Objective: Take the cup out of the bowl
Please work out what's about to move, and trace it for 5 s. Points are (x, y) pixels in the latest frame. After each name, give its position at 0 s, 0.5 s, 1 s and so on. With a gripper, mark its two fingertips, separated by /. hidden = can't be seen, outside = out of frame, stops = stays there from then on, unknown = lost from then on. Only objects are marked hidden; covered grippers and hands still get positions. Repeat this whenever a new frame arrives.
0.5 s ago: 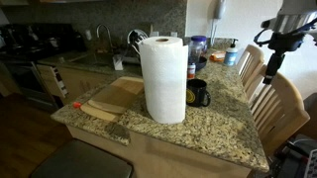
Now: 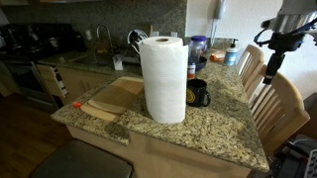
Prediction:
gripper: (269, 74)/(266, 83) (266, 73)/(262, 81) (223, 49)/(207, 52) (201, 8)/(174, 4) outside outside (233, 11)/(215, 5) (220, 19)/(206, 11) (210, 37)/(201, 30) (207, 41)/(196, 35) (208, 44)/(197, 39)

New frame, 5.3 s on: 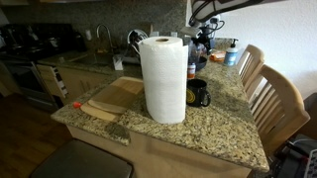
clear plastic cup with dark base: (195, 53) (195, 53) (196, 53) (204, 44) (216, 31) (228, 18) (226, 30) (222, 45) (223, 57) (224, 61) (223, 61)
gripper: (208, 55)/(198, 51) (208, 53)/(198, 49) (207, 54)/(201, 51) (204, 52)/(203, 51) (206, 42)/(205, 41) (238, 11)/(236, 10) outside (233, 30)/(231, 30) (233, 51)/(231, 51) (236, 54)/(233, 54) (235, 56)/(233, 56)

